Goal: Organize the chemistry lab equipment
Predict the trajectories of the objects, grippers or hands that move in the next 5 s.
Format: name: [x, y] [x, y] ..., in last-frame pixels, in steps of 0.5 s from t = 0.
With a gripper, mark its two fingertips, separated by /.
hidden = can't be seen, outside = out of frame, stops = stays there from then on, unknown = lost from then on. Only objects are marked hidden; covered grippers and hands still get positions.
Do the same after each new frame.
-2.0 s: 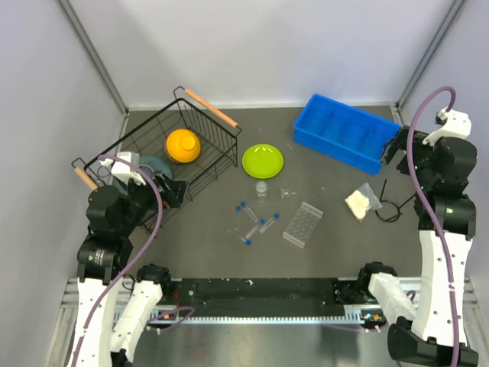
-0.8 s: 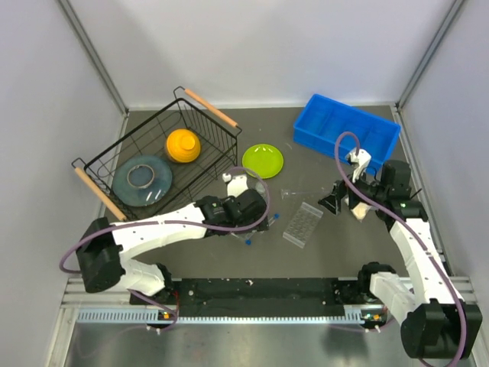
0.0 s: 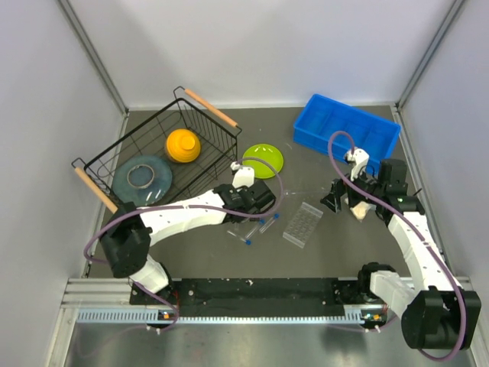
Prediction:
blue-capped test tube: [238, 219] [238, 219] [238, 219] [239, 217] [242, 215] [265, 215] [288, 215] [291, 215] [293, 214] [310, 202] [307, 199]
robot's left gripper: [226, 211]/[248, 212] [231, 214]/[247, 217] [233, 217]/[243, 219] [236, 217]/[239, 217] [236, 210]/[239, 210] [266, 218]/[268, 219] [290, 215]/[292, 216] [292, 215]/[294, 216] [286, 209]/[299, 220] [237, 201]/[259, 210] [224, 214]/[246, 220]
robot's right gripper: [321, 199]/[339, 187] [321, 199]/[339, 187] [321, 200]/[339, 187] [321, 199]/[339, 187] [318, 202]/[334, 188] [303, 209]/[310, 192] [293, 208]/[297, 201] [291, 208]/[292, 206] [291, 207]/[291, 207] [306, 195]/[307, 193] [306, 189]/[307, 188]

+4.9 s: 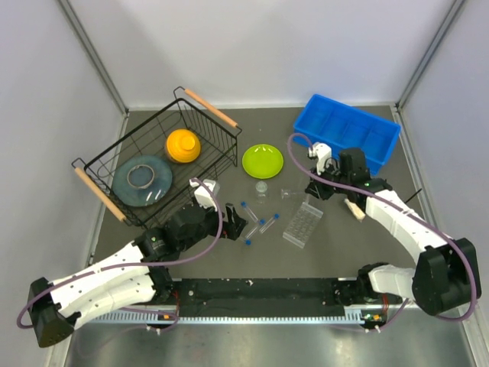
blue-capped test tube: [307, 199] [305, 200] [303, 200] [306, 205] [306, 210] stops
robot's left gripper: [224, 214]/[246, 220] [223, 216]/[245, 221] [223, 216]/[245, 221] [222, 216]/[245, 222] [222, 217]/[244, 222] [221, 217]/[243, 222] [221, 217]/[243, 222] [226, 221]/[248, 226] [232, 224]/[253, 226] [242, 220]/[256, 217] [245, 214]/[255, 211]
robot's right gripper: [306, 189]/[308, 188] [303, 192]/[304, 191] [301, 191]/[303, 190] [303, 196]/[304, 195] [303, 204]/[305, 202] [303, 207]/[306, 203] [305, 214]/[311, 204] [306, 212]/[316, 195] [307, 215]/[317, 196] [309, 214]/[319, 194] [310, 214]/[321, 193]

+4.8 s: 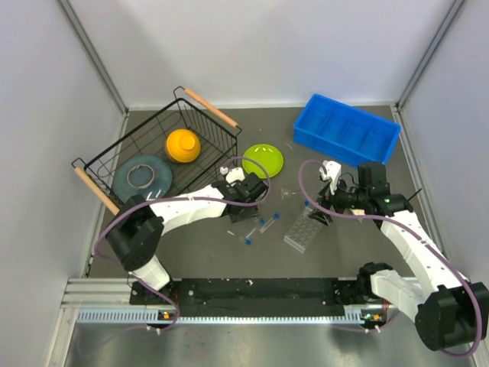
blue-capped test tube: [250, 213] [248, 212] [247, 212] [247, 213] [252, 218] [277, 218] [283, 219] [282, 220] [281, 218] [282, 217] [292, 216]
robot's left gripper: [241, 217]/[252, 214] [246, 215]/[254, 213] [248, 213]/[251, 213] [240, 212]/[242, 212] [247, 224]/[249, 224] [279, 219]/[280, 220] [283, 221]/[284, 222] [283, 221]/[284, 222] [281, 218]/[282, 220] [280, 217]/[281, 218] [256, 206]/[272, 219]
robot's right gripper: [309, 214]/[320, 194] [310, 214]/[321, 193] [310, 214]/[321, 193] [310, 214]/[321, 193] [307, 209]/[313, 183] [288, 222]/[290, 199] [279, 217]/[283, 206] [276, 213]/[277, 210] [277, 211]/[277, 209] [278, 209]/[278, 208] [291, 208]/[292, 206]

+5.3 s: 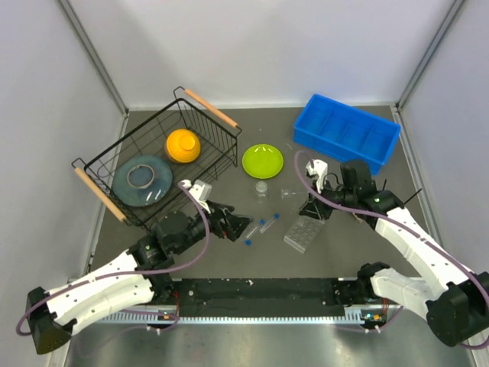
robot's left gripper: [234, 208]/[252, 217] [225, 212]/[244, 218] [226, 214]/[246, 220] [225, 214]/[245, 219] [225, 216]/[245, 221] [225, 217]/[244, 222] [227, 225]/[249, 225] [234, 228]/[249, 224] [226, 238]/[241, 233] stops
robot's right gripper: [300, 210]/[301, 209] [302, 204]/[303, 202] [299, 206]/[300, 204] [299, 208]/[300, 206] [299, 211]/[301, 208] [299, 214]/[302, 208] [299, 210]/[302, 203] [303, 209]/[306, 202] stops

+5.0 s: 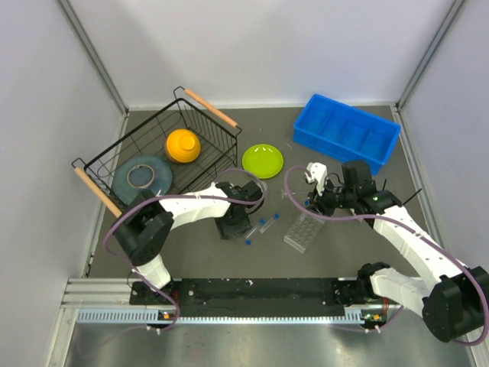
blue-capped test tube: [239, 237] [239, 237] [236, 239] [228, 240] [243, 224] [269, 195] [285, 189] [287, 196] [288, 206] [285, 229] [280, 238]
robot's left gripper: [227, 237]/[241, 232] [230, 236]/[239, 233] [232, 234]/[235, 233] [220, 235]/[222, 234] [243, 216]/[245, 216] [269, 185]/[271, 185] [285, 181]/[286, 181] [285, 180]/[287, 180] [255, 183]/[271, 195] [261, 217]/[265, 250] [277, 225]/[279, 251]
robot's right gripper: [304, 208]/[308, 200] [305, 207]/[309, 199] [306, 207]/[309, 199] [305, 208]/[308, 200] [305, 209]/[308, 195] [292, 210]/[294, 197] [285, 201]/[287, 195] [283, 196]/[283, 195] [290, 210]/[291, 209] [290, 239]/[290, 237] [288, 247]/[288, 245]

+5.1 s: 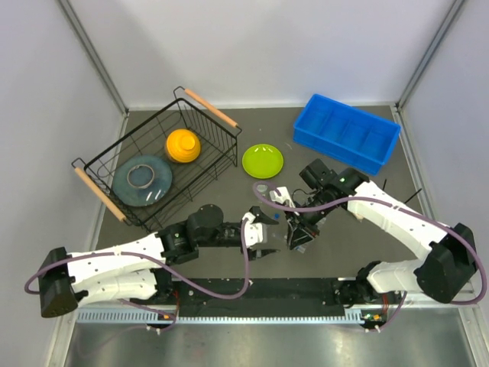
blue-capped test tube: [280, 239] [280, 239] [280, 241] [274, 228] [265, 204] [264, 196] [262, 195] [260, 195] [258, 196] [267, 196] [290, 195]
robot's left gripper: [278, 224]/[280, 250] [281, 233]/[281, 250] [283, 240]/[282, 246] [277, 241]/[278, 245] [257, 210]/[258, 211] [256, 200]/[256, 201] [253, 199]/[252, 200] [251, 199]/[251, 200] [251, 198]/[250, 199] [243, 193]/[240, 203] [229, 205]/[244, 211]
robot's right gripper: [288, 248]/[288, 246] [288, 248]/[287, 246] [289, 250]/[288, 248] [286, 246]/[282, 231] [286, 214]/[284, 192] [284, 212]/[275, 184] [271, 207]/[262, 183] [266, 201]/[259, 183] [260, 197]/[258, 192] [261, 193]/[261, 191] [304, 193]/[304, 190]

